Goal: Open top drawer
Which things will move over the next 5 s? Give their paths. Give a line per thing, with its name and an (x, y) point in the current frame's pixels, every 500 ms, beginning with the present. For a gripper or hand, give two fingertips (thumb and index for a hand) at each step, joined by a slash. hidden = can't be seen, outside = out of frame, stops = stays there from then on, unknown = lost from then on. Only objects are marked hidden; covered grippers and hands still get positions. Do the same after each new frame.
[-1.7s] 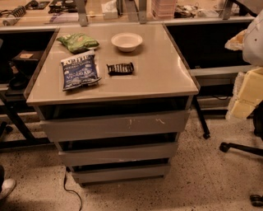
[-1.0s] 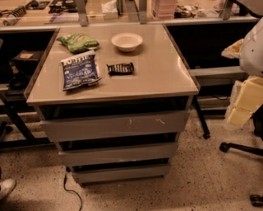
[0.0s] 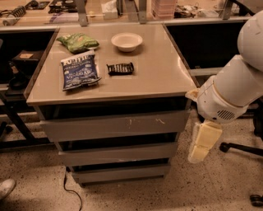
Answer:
grey top drawer: (115, 115) (115, 115) (115, 115) (115, 115) (115, 115) (115, 115) (115, 115) (115, 116) (115, 117) (115, 121) (115, 126)
robot gripper with yellow fingers: (186, 95)/(194, 161) (176, 104)/(181, 166) (164, 109)/(166, 167) (152, 111)/(153, 164) (147, 109)/(147, 157) (145, 108)/(144, 152) (145, 109)/(143, 152) (144, 113)/(142, 155) (143, 116)/(141, 159) (148, 120)/(147, 167) (161, 130)/(161, 185)
human hand: outside outside outside outside (0, 147)/(0, 148) (3, 146)/(0, 148) (7, 151)/(0, 153) (11, 156)/(1, 158) outside outside outside

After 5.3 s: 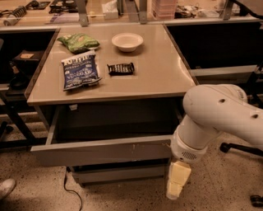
grey top drawer: (115, 129) (115, 129) (115, 129) (115, 129) (115, 129) (115, 132) (115, 136) stops
robot gripper with yellow fingers: (171, 138)/(171, 197) (164, 134)/(165, 191) (157, 131)/(157, 185) (152, 132)/(152, 185) (151, 137)/(151, 190) (153, 139)/(155, 193) (162, 145)/(166, 207) (177, 158)/(184, 209) (173, 156)/(178, 209) (162, 149)/(164, 208) (151, 144)/(151, 201)

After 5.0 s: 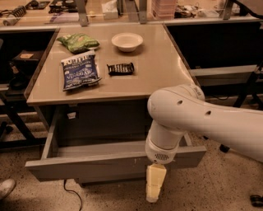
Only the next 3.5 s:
grey top drawer: (115, 138) (115, 138) (116, 140) (116, 143) (116, 145) (116, 148) stops
robot gripper with yellow fingers: (151, 144)/(151, 201) (147, 143)/(148, 197) (150, 147)/(151, 200) (155, 153)/(156, 205) (160, 159)/(162, 209) (167, 161)/(169, 209) (172, 163)/(174, 209) (177, 164)/(179, 209)

